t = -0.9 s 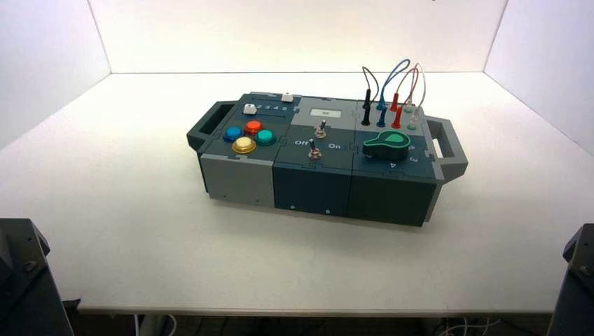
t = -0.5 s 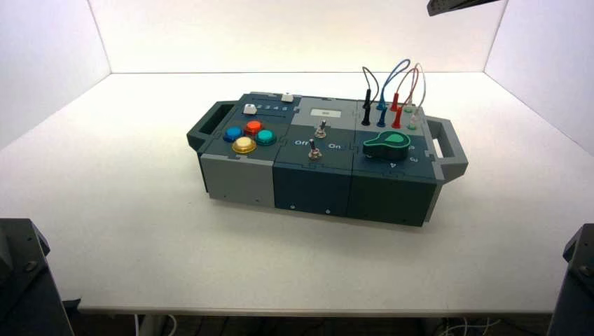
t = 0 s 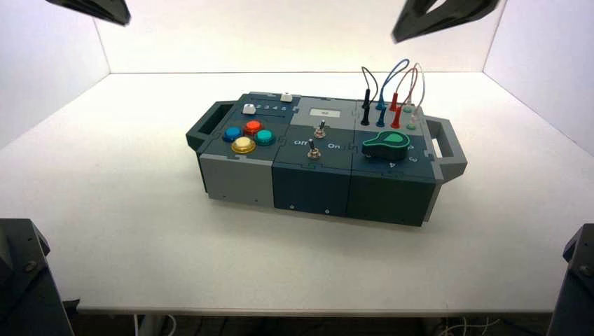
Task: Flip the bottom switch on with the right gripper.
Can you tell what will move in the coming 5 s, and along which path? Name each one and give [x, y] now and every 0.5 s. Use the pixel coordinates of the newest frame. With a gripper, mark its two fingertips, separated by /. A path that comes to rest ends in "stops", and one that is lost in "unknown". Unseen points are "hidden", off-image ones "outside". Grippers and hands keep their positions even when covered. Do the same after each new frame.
metal toggle switch: [314, 149] [314, 149] [314, 149] [314, 149] [314, 149] [314, 149] [314, 149] [314, 149] [316, 149] [316, 149] [326, 146]
left gripper: [124, 25]/[129, 19] [155, 56]/[160, 52] [185, 87]/[190, 85] [193, 102]/[197, 100] [195, 107]/[200, 104] [200, 108]/[205, 106] [216, 117]/[222, 116] [213, 126]/[220, 125] [213, 128]/[219, 126] [213, 128]/[219, 126] [219, 127]/[225, 125]
right gripper: [392, 35]/[395, 42] [349, 78]/[353, 83] [307, 122]/[311, 124] [300, 140]/[304, 143] [290, 140]/[293, 142] [288, 140]/[291, 142] [288, 143]/[291, 145] [288, 143]/[291, 145] [298, 154]/[302, 156] [298, 153]/[302, 155] [313, 142]/[316, 144]

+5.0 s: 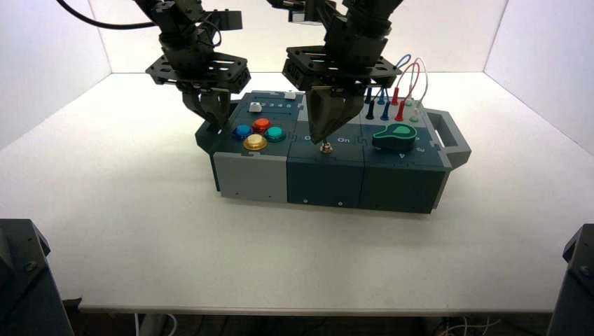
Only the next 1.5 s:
metal toggle switch: [326, 146] [328, 145] [337, 140] [336, 139]
right gripper: [313, 142]/[316, 144] [317, 142]/[321, 143] [329, 134]/[333, 135] [316, 105]/[319, 106]

